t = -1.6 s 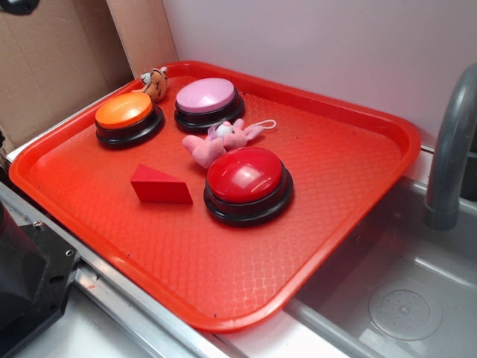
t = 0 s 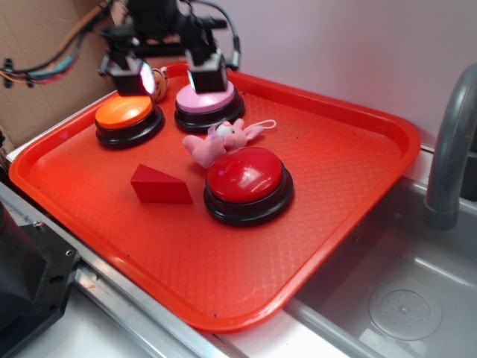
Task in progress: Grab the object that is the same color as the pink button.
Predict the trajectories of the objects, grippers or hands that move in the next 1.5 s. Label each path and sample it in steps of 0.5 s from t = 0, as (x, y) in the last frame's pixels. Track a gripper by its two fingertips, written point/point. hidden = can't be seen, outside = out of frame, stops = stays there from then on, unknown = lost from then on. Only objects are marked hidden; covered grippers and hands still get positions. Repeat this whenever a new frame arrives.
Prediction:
pink plush bunny: (221, 142) (217, 138) (201, 119) (184, 101)
robot's right gripper: (150, 100)/(209, 95) (190, 139)/(244, 138) (208, 149)/(254, 149) (188, 124)/(223, 125)

